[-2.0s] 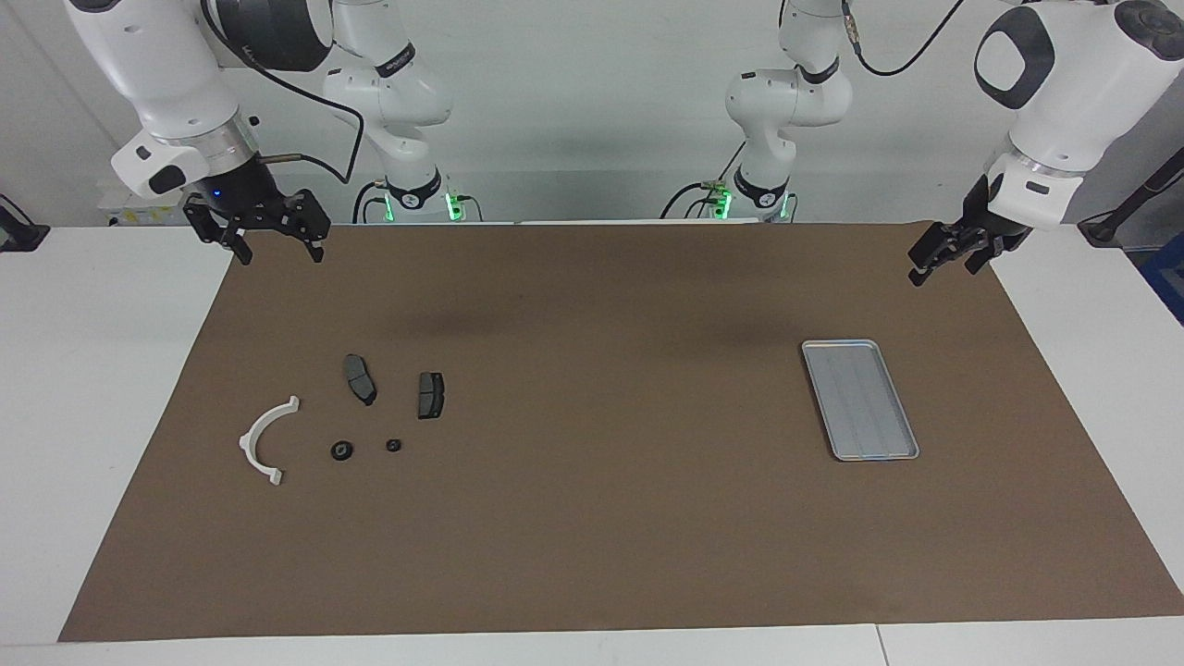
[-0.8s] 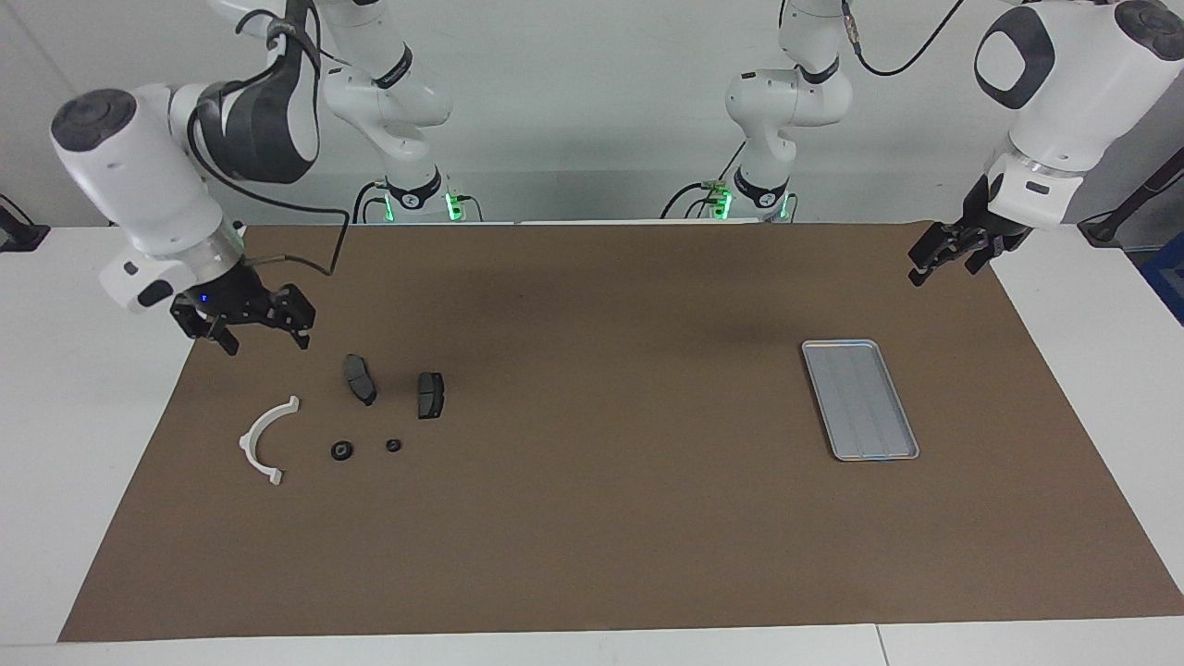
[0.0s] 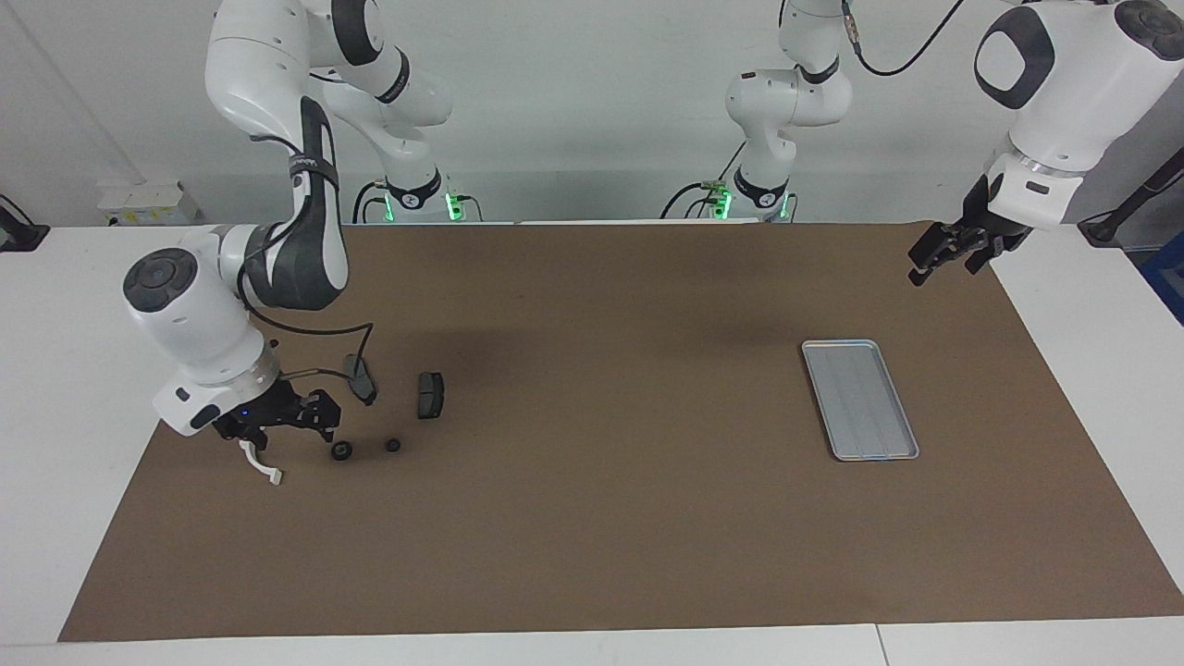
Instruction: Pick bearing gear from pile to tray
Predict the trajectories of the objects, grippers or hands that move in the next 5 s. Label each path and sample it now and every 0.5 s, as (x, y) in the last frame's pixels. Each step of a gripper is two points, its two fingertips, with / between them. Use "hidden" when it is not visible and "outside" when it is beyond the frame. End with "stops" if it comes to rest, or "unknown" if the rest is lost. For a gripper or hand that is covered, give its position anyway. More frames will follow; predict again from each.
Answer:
larger black bearing gear: (342, 450) (342, 450) (342, 450) (342, 450) (342, 450) (339, 451) (331, 455) (321, 449) (569, 359) (611, 376) (616, 394)
robot's right gripper: (277, 444)/(337, 437) (293, 445)/(350, 438) (296, 447)/(352, 440) (303, 451)/(358, 444) (315, 451)/(359, 445) (325, 450)/(353, 446) (316, 454)/(337, 450) (369, 422)/(393, 420) (570, 354)/(592, 354) (603, 378)/(623, 376) (607, 394)/(626, 393)

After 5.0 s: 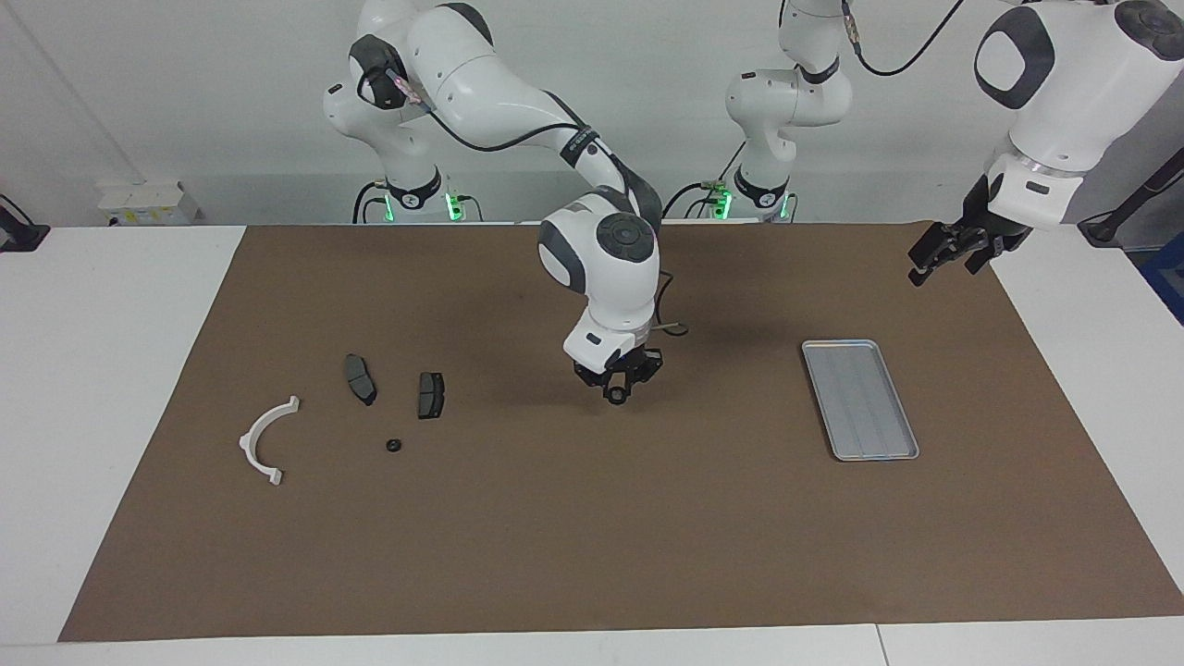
robot's left gripper: (919, 280)/(972, 268) (909, 280)/(963, 269) (908, 279)/(962, 269) (897, 291)/(946, 274) (782, 322)/(829, 302) (658, 373)/(700, 349) (605, 423)/(643, 397) (593, 418)/(632, 393) (599, 416)/(626, 397) (602, 417)/(630, 397) (609, 412)/(623, 402)
robot's right gripper: (607, 395)/(626, 393) (603, 403)/(620, 401) (594, 403)/(626, 400) (494, 417)/(552, 412) (350, 452)/(413, 441) (355, 455)/(408, 445) (362, 446)/(413, 436) stops

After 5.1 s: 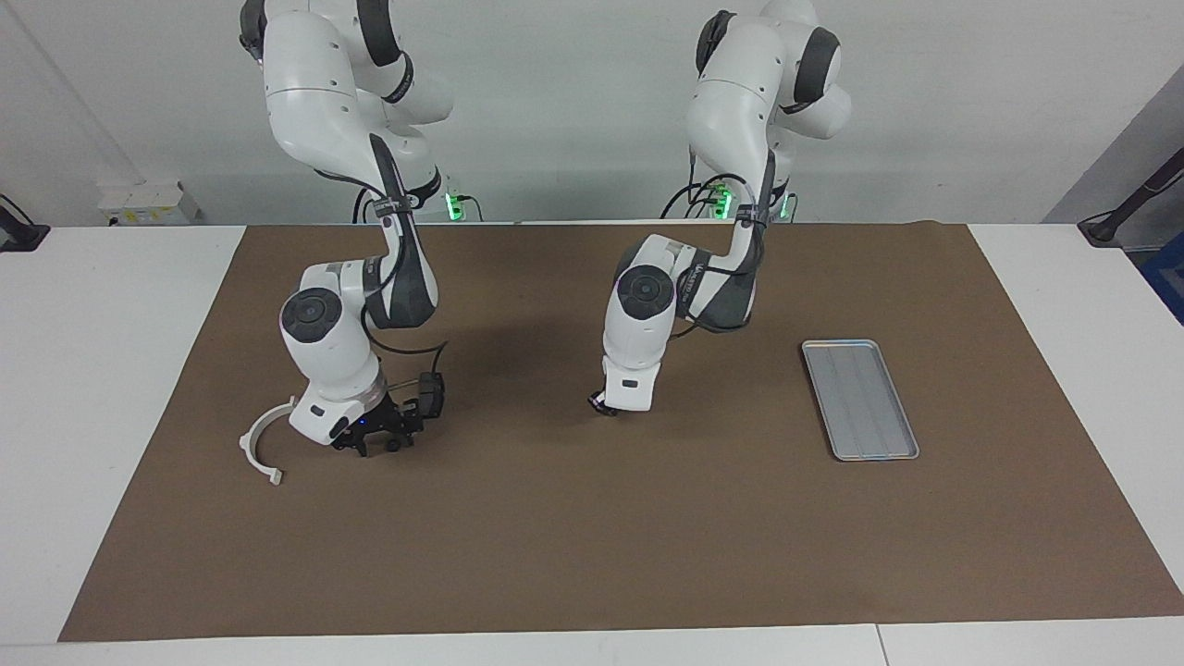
larger black bearing gear: (609, 405) (682, 369) (764, 360) (839, 359) stops
smaller black bearing gear: (392, 444) (389, 445) (393, 428) (487, 378) (618, 351) (630, 383) (624, 394) stops
robot's left gripper: (614, 409)/(628, 399) (694, 369)/(708, 360) (805, 362)/(820, 357) (833, 368)/(847, 363) (833, 362)/(849, 358) (832, 364)/(847, 360) (832, 366)/(847, 362) (829, 367)/(851, 361) (836, 374)/(861, 364) (737, 387)/(761, 370) (635, 420)/(659, 400)
robot's right gripper: (366, 452)/(409, 442) (383, 450)/(396, 447) (370, 438)/(385, 435) (502, 378)/(518, 376) (624, 353)/(638, 352) (625, 388)/(638, 387) (617, 399)/(630, 398) (598, 394)/(634, 392) (466, 430)/(528, 422) (291, 378)/(364, 367) (234, 303)/(305, 301)

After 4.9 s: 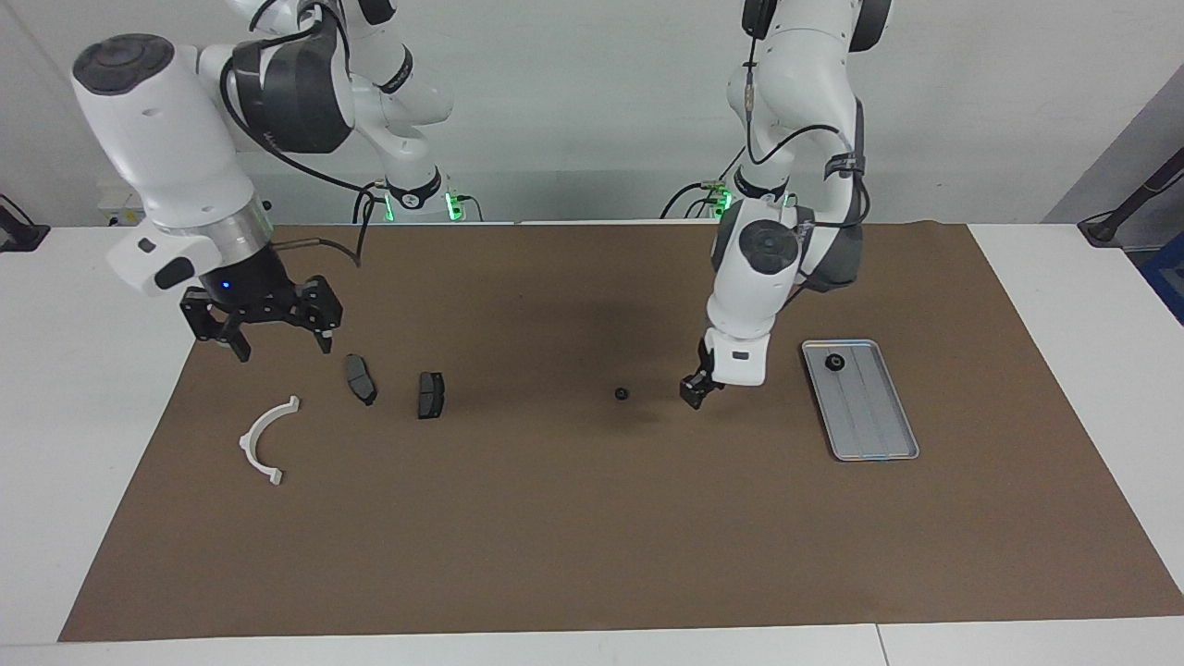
smaller black bearing gear: (620, 392) hidden hidden hidden (620, 392) (632, 393) (711, 395) (828, 392) (864, 403) stops
robot's left gripper: (642, 419)/(665, 400) (618, 411)/(641, 392) (621, 407)/(639, 392) (618, 405)/(632, 392) (620, 403)/(631, 394) (629, 398)/(637, 391) (715, 401)/(723, 394) (840, 394)/(849, 389) (866, 406)/(875, 401) stops
robot's right gripper: (229, 313)/(302, 311) (259, 289)/(325, 288) (252, 278)/(321, 277) (244, 270)/(315, 269) (250, 273)/(319, 272) (261, 277)/(327, 275) (260, 277)/(327, 275) (260, 277)/(327, 275) (260, 274)/(326, 272) (253, 271)/(319, 270) (247, 270)/(314, 270)

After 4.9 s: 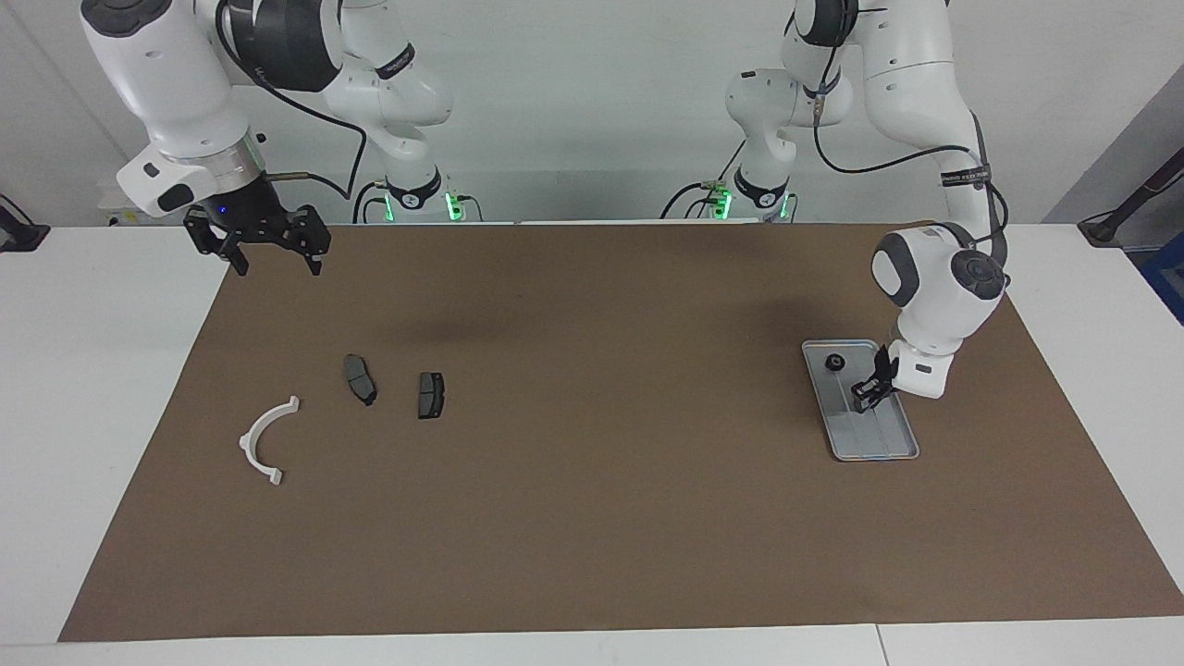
robot's left gripper: (863, 406)/(872, 402) (859, 407)/(876, 399) (857, 406)/(884, 393) (876, 379)/(915, 360) (897, 331)/(938, 312) (925, 276)/(969, 259) (924, 274)/(970, 259) (921, 289)/(973, 276) (921, 295)/(973, 283) (913, 294)/(966, 283) (913, 287)/(967, 276)

